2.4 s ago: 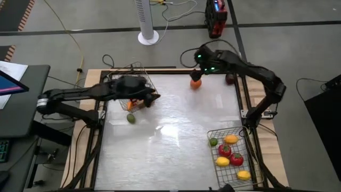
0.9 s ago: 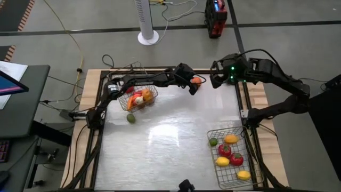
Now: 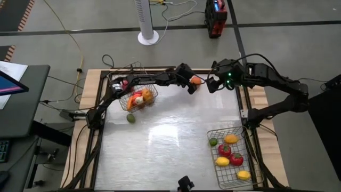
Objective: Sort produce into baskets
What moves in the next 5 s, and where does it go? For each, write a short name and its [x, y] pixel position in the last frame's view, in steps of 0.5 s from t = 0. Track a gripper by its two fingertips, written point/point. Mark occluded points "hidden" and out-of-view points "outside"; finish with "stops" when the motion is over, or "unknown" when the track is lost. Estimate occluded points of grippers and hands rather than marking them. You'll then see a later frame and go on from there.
orange: [196, 83] [196, 83] [196, 83] [196, 83] [196, 83] [196, 83] hidden [195, 83] [193, 82] [190, 79] [185, 78]
robot's left gripper: [192, 78]/[197, 85] [196, 73]/[200, 79] [171, 80]/[175, 85] [150, 82]/[153, 87] [143, 89]/[145, 93] [140, 89]/[143, 93] [139, 92]/[142, 97] stops
robot's right gripper: [205, 80]/[215, 74] [205, 77]/[215, 71] [195, 79]/[203, 72] [185, 83]/[194, 77] [194, 78]/[204, 73] [200, 83]/[208, 77] [197, 84]/[205, 78] [201, 75]/[210, 71] [202, 80]/[210, 74] [197, 77]/[205, 71] [182, 80]/[186, 71]

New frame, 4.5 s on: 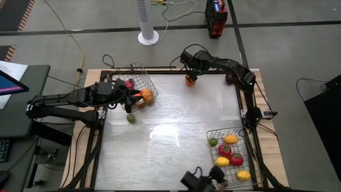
orange: [190, 79] [185, 78] [179, 77] [176, 80] [174, 82] [168, 91] [162, 101] stops
robot's right gripper: [197, 77]/[205, 71] [182, 80]/[186, 71] [171, 78]/[178, 70] [173, 82]/[180, 74] [173, 84]/[178, 76] [173, 90]/[175, 83] [172, 98]/[175, 91] [161, 105]/[165, 96] [159, 103]/[164, 94] [159, 100]/[164, 90] [156, 105]/[160, 95]

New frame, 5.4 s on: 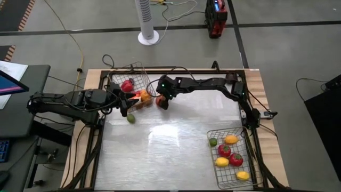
orange: [161, 101] [164, 102] [177, 113] [200, 128] [224, 142] stops
robot's left gripper: [136, 95]/[139, 99] [134, 91]/[137, 95] [133, 91]/[137, 94] [132, 88]/[136, 92] [132, 85]/[137, 90] [134, 87]/[138, 92] [133, 86]/[137, 90] [139, 90]/[143, 93] stops
robot's right gripper: [157, 104]/[161, 95] [162, 106]/[164, 97] [177, 114]/[178, 104] [205, 131]/[206, 120] [225, 144]/[228, 131] [221, 120]/[227, 111] [221, 90]/[232, 87] [220, 86]/[232, 85] [209, 78]/[221, 78] [217, 74]/[229, 73] [223, 75]/[233, 71]

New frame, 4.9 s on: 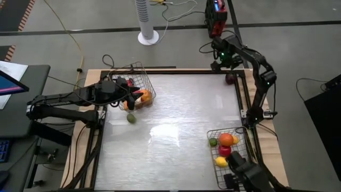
orange: [226, 140] [226, 140] [226, 140] [226, 140] [226, 140] [226, 140] [225, 138] [224, 134] [223, 131] [222, 129] [221, 126]
wire basket of fruit: [233, 158] [233, 158] [233, 158] [233, 158] [233, 158] [233, 158] [232, 155] [231, 151] [230, 147] [228, 144] [227, 142]
robot's left gripper: [140, 89]/[143, 93] [140, 89]/[143, 93] [140, 89]/[143, 94] [139, 89]/[143, 93] [145, 90]/[148, 94] [164, 93]/[167, 97] [170, 93]/[172, 97] [165, 92]/[168, 96] [160, 88]/[164, 92] stops
robot's right gripper: [222, 74]/[233, 70] [224, 78]/[234, 74] [223, 75]/[233, 71] [220, 76]/[230, 74] [217, 86]/[227, 84] [212, 90]/[222, 89] [208, 86]/[218, 85] [202, 82]/[211, 80] [203, 72]/[212, 71] [214, 74]/[224, 70] [222, 79]/[232, 76]

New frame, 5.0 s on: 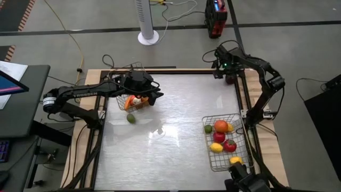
dark purple round fruit: [231, 78] [224, 80] [202, 83] [171, 84] hidden hidden hidden hidden [149, 77] [151, 79] [154, 79]
robot's left gripper: [161, 90]/[163, 94] [161, 92]/[164, 95] [161, 91]/[164, 95] [160, 88]/[164, 91] [164, 81]/[168, 84] [158, 75]/[162, 79] [150, 74]/[154, 81] [145, 75]/[148, 82] [148, 69]/[154, 78] [145, 75]/[150, 85] [149, 77]/[152, 84]
robot's right gripper: [222, 79]/[232, 76] [222, 83]/[232, 80] [203, 83]/[212, 79] [189, 83]/[198, 81] [189, 79]/[198, 77] [184, 85]/[193, 81] [182, 86]/[191, 83] [181, 87]/[190, 84] stops

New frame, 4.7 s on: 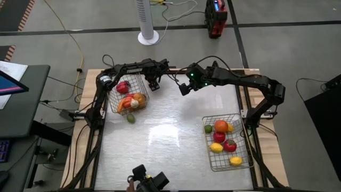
dark purple round fruit: [151, 80] [155, 78] [174, 94] [192, 110] [208, 125] [214, 139] [223, 157] stops
robot's left gripper: [147, 76]/[151, 84] [152, 75]/[155, 82] [166, 78]/[170, 86] [194, 109]/[195, 118] [208, 125]/[208, 132] [213, 125]/[214, 135] [205, 123]/[206, 134] [168, 124]/[167, 135] [139, 117]/[135, 127] [135, 116]/[128, 123] [132, 112]/[125, 119]
robot's right gripper: [180, 90]/[188, 86] [182, 88]/[190, 84] [192, 86]/[201, 82] [207, 76]/[217, 73] [211, 74]/[221, 72] [210, 75]/[220, 73] [211, 74]/[221, 72] [210, 76]/[220, 74] [206, 79]/[216, 76] [203, 81]/[212, 76] [203, 82]/[212, 78]

